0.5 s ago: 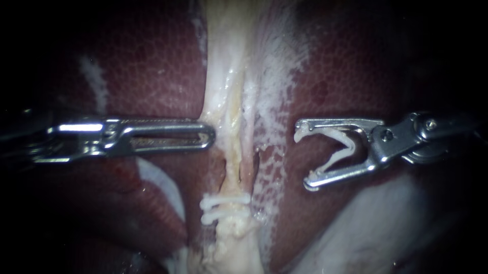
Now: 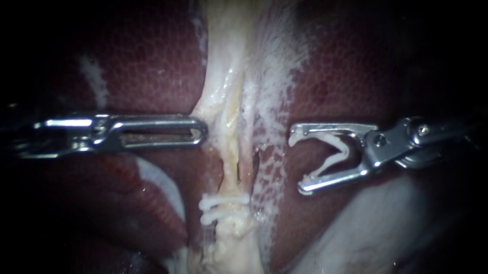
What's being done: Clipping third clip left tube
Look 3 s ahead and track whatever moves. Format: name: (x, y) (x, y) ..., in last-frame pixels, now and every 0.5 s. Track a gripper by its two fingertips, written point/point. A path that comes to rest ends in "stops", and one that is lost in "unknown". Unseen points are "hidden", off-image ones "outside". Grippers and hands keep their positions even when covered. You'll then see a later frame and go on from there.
white surgical clip: (320, 155) (286, 167) (251, 180) (224, 187) (210, 186) (206, 177) (210, 162)
pale tissue tube: (227, 148) (221, 147) (215, 147) stops
left gripper: (205, 129)/(207, 133) (199, 128)/(201, 132) (193, 127)/(195, 131) stops
right gripper: (291, 129)/(300, 188) (257, 142)/(265, 200) (223, 156)/(230, 212) (197, 164)/(204, 219) (181, 165)/(193, 219) (178, 162)/(186, 203) (182, 154)/(183, 177)

